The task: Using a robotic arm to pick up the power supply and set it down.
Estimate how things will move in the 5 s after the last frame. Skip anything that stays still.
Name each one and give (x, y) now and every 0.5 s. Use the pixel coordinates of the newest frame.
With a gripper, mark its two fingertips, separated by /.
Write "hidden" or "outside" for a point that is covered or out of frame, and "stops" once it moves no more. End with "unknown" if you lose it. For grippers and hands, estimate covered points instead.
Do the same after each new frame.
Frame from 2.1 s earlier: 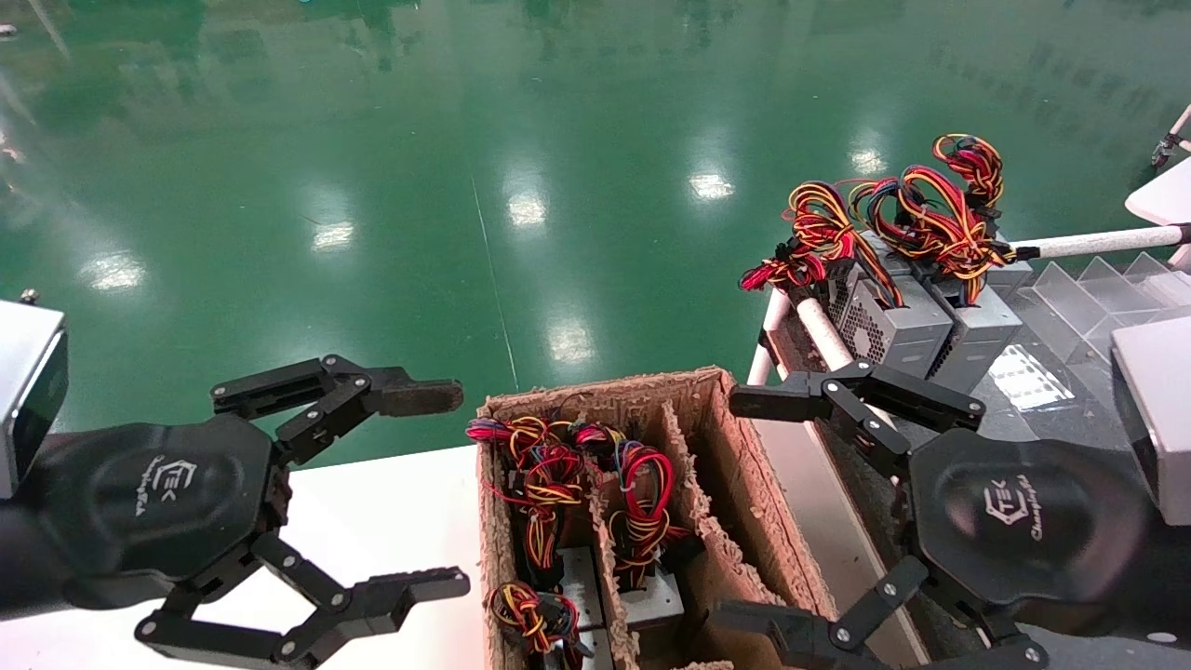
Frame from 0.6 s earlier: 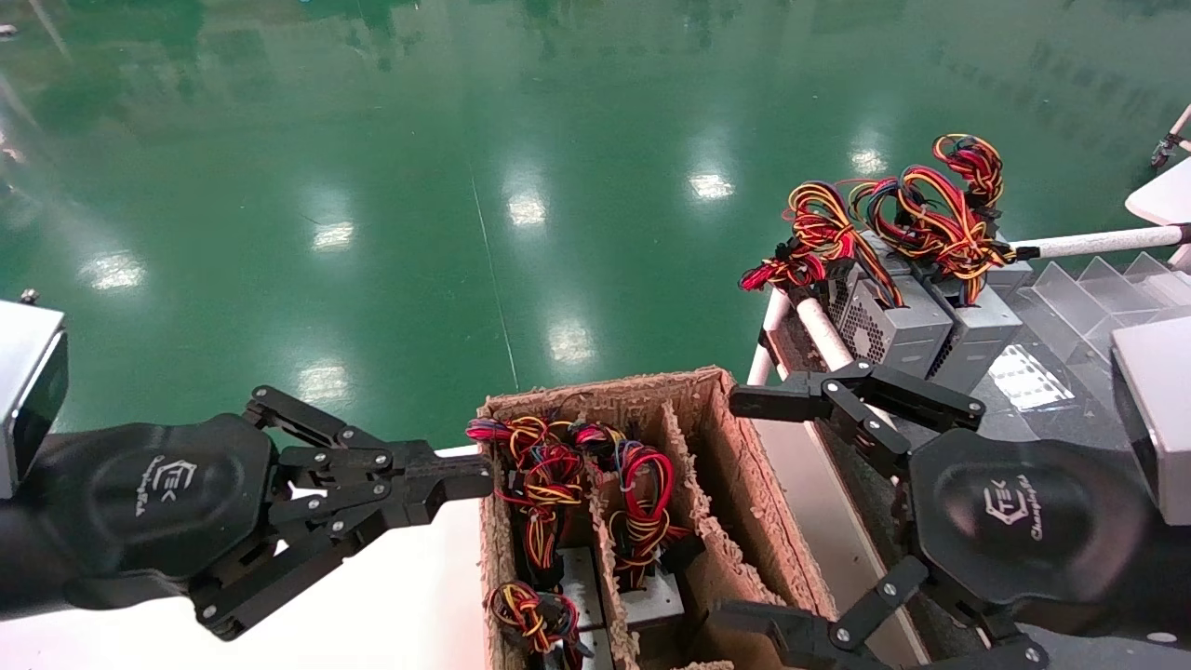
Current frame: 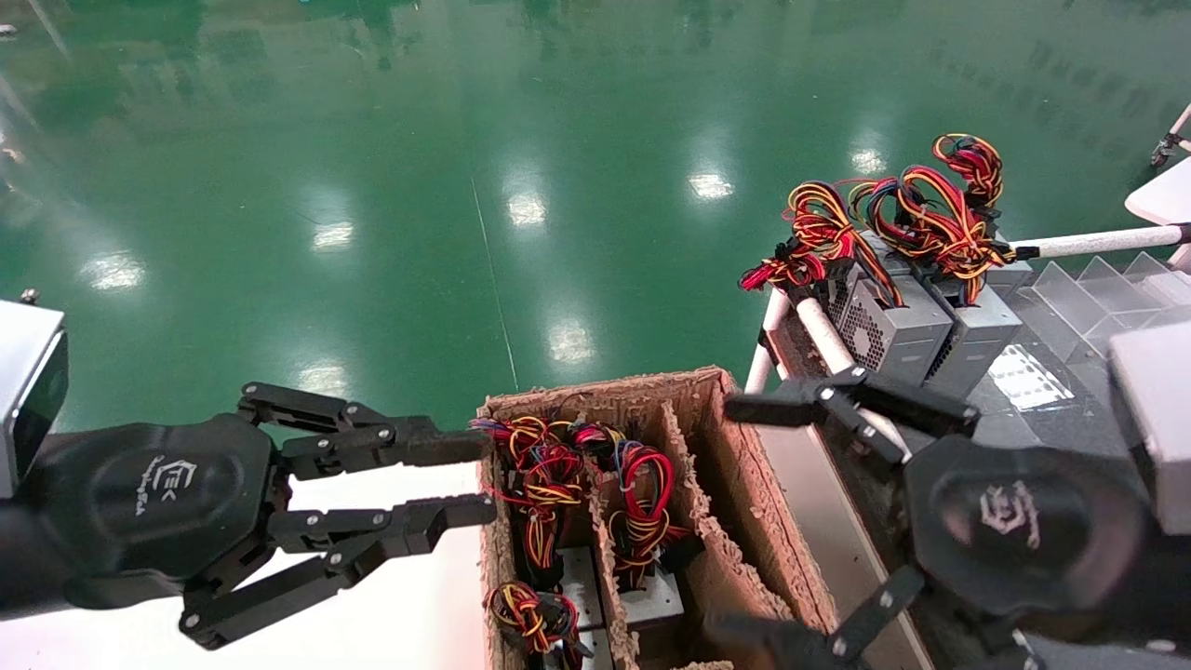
grey power supply with cable bundle: (648, 581) (648, 581) (648, 581) (648, 581) (648, 581) (648, 581) (662, 543) (677, 506) (714, 445) (842, 287) (1002, 178)
robot's left gripper: (493, 497)/(492, 461) (482, 539)/(482, 426) (462, 579)/(466, 400) (451, 595)/(457, 391) stops
robot's right gripper: (716, 591)/(729, 433) (692, 518)/(717, 410) (670, 503)/(698, 428) (660, 506)/(687, 441) (645, 504)/(665, 454) (642, 491)/(652, 468) (645, 480)/(648, 474) (655, 435)/(657, 431) (728, 286)/(731, 282) (874, 79)/(877, 74) outside

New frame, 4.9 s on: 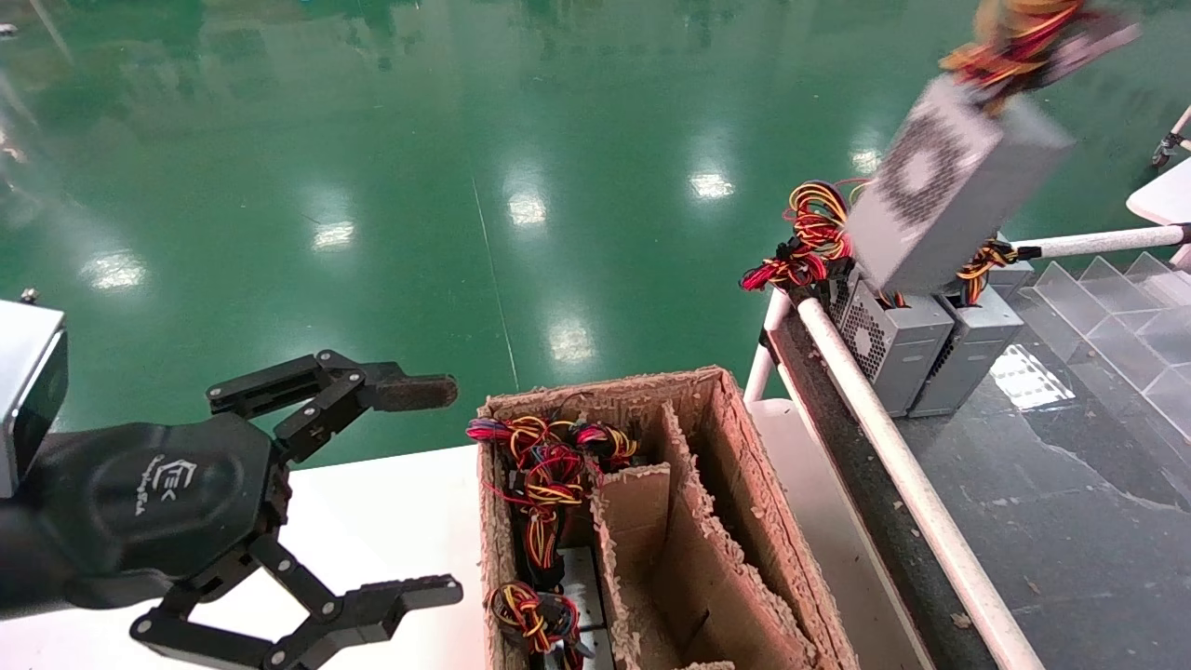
grey power supply with cable bundle: (960, 169) (1167, 214) (1148, 346) (1076, 303) (1056, 305) (1032, 311) (1017, 321) stops
robot's right gripper: outside outside outside (1172, 138)/(1178, 136) (1131, 136)/(1136, 134) (1095, 151)/(1101, 149) (1074, 167)/(1081, 164) (1072, 195)/(1097, 185) (1065, 165)/(1121, 143) (987, 178)/(1050, 137) (891, 236)/(943, 177)

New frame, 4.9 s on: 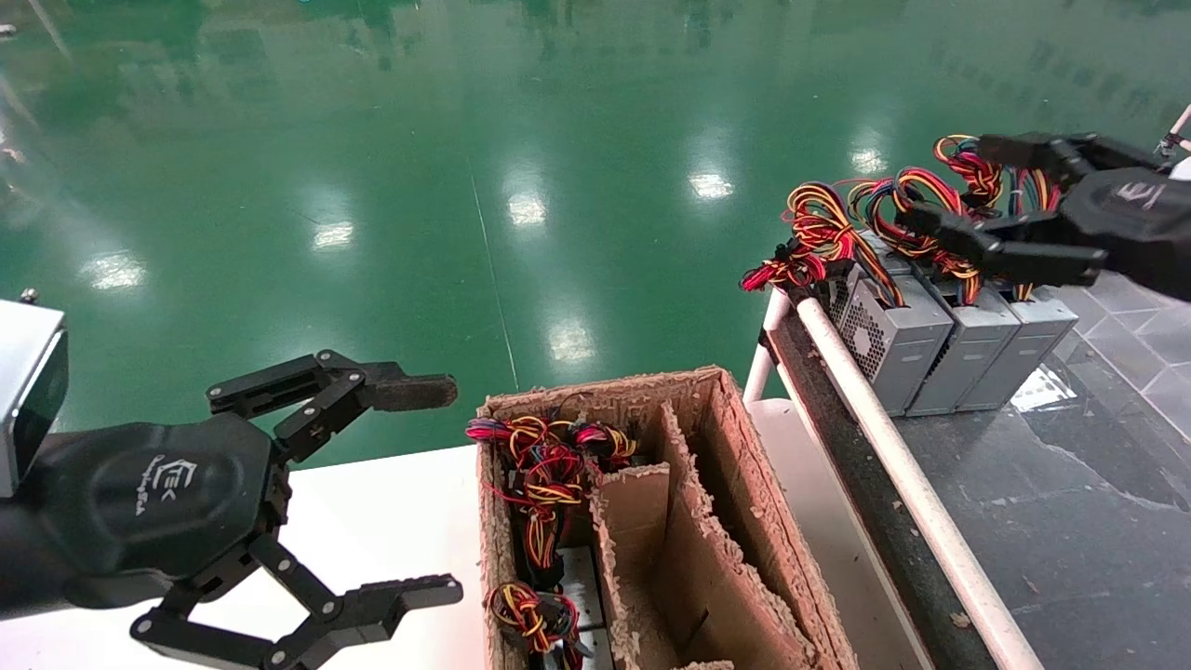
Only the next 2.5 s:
robot's right gripper: (911, 220)/(965, 165) (814, 330)/(851, 247) (729, 555)/(744, 405) (713, 645)/(720, 462) (717, 617)/(727, 446) (718, 610)/(729, 441)

